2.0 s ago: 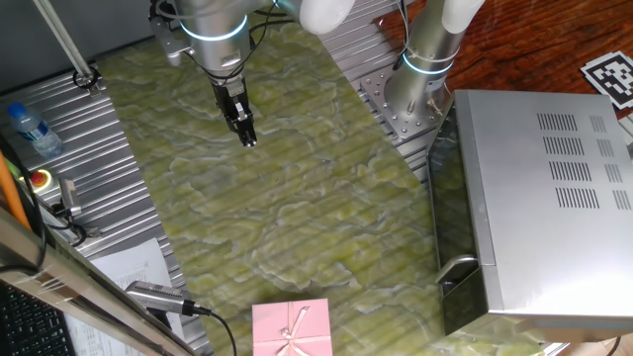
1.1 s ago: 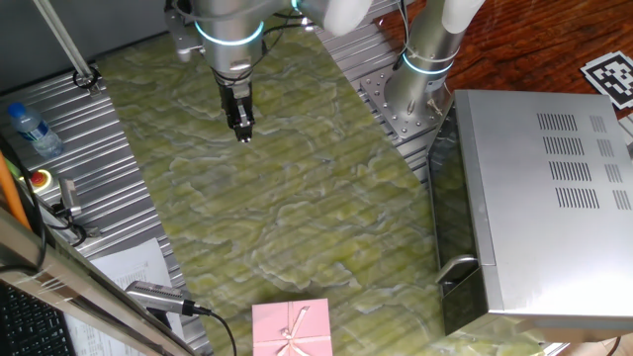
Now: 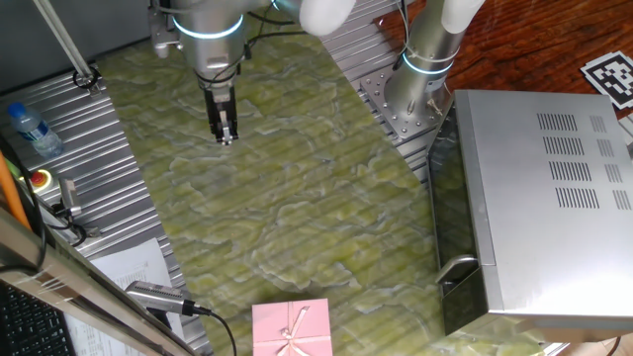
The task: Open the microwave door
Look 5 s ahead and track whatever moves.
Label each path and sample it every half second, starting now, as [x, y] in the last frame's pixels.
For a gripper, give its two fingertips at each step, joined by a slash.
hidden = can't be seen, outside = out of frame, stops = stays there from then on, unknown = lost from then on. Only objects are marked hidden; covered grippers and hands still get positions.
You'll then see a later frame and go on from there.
gripper: [228, 147]/[228, 147] [234, 160]/[234, 160] [241, 168]/[241, 168] [243, 173]/[243, 173] [246, 177]/[246, 177] [245, 178]/[245, 178] [246, 178]/[246, 178] [246, 177]/[246, 177] [245, 178]/[245, 178] [244, 182]/[244, 182] [248, 187]/[248, 187]

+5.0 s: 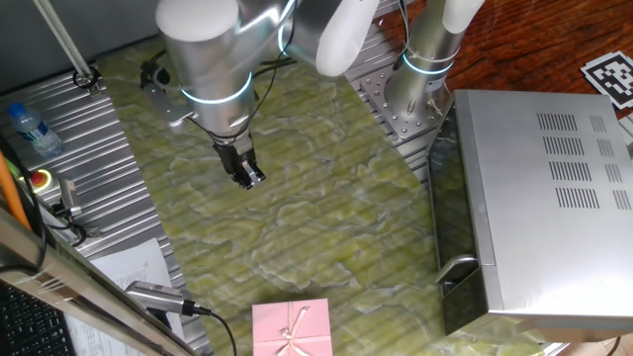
gripper: [248, 187]/[248, 187] [252, 197]/[252, 197] [262, 211]/[262, 211] [268, 222]/[268, 222] [269, 221]/[269, 221] [269, 221]/[269, 221] [267, 223]/[267, 223] [269, 220]/[269, 220] [291, 239]/[291, 239] [327, 241]/[327, 241] [328, 246]/[328, 246]

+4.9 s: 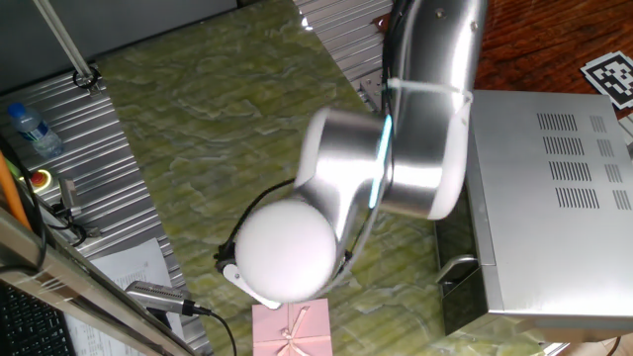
gripper: [328, 247]/[328, 247] [328, 242]/[328, 242] [339, 248]/[339, 248] [365, 258]/[361, 256] [367, 253]/[357, 249] [368, 251]/[358, 248] [396, 258]/[380, 253] [406, 257]/[387, 252] [408, 258]/[388, 253] [425, 269]/[405, 265] [441, 270]/[418, 267]

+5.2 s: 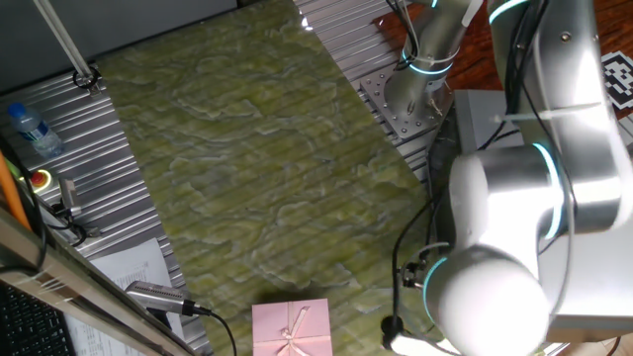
gripper: [447, 275]/[416, 270] [447, 274]/[416, 267] [448, 276]/[417, 269] [448, 279]/[417, 272] [447, 275]/[416, 267] [450, 281]/[420, 274] [448, 277]/[418, 269] [448, 276]/[418, 270] [435, 262]/[416, 258] [430, 266]/[410, 262] [428, 264]/[408, 260]

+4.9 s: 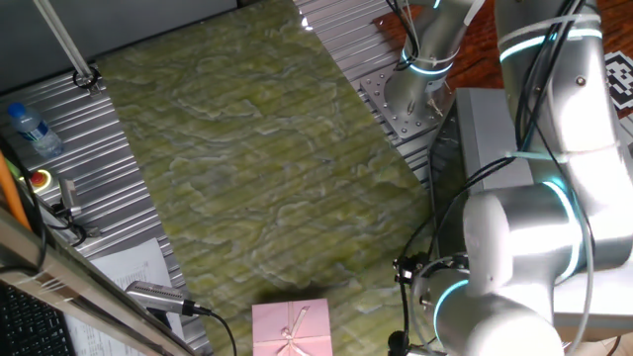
gripper: [427, 264]/[408, 260] [434, 268]/[414, 264] [432, 259]/[413, 255] [434, 259]/[415, 253] [432, 251]/[413, 244] [430, 253]/[411, 245] [430, 266]/[410, 258] [436, 283]/[416, 275] [435, 281]/[415, 273] [434, 274]/[414, 266] [440, 274]/[421, 266]

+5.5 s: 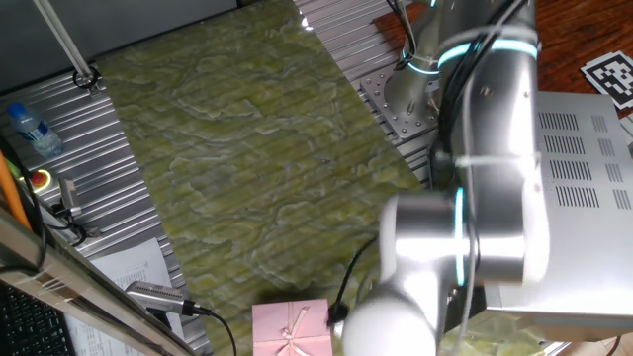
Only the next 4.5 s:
gripper: [440, 270]/[421, 261] [440, 272]/[423, 261] [442, 270]/[426, 258] [448, 270]/[433, 255] [447, 271]/[434, 256] [444, 269]/[440, 263] [442, 269]/[442, 269] [441, 272]/[440, 269] [442, 272]/[434, 254] [444, 268]/[440, 259]

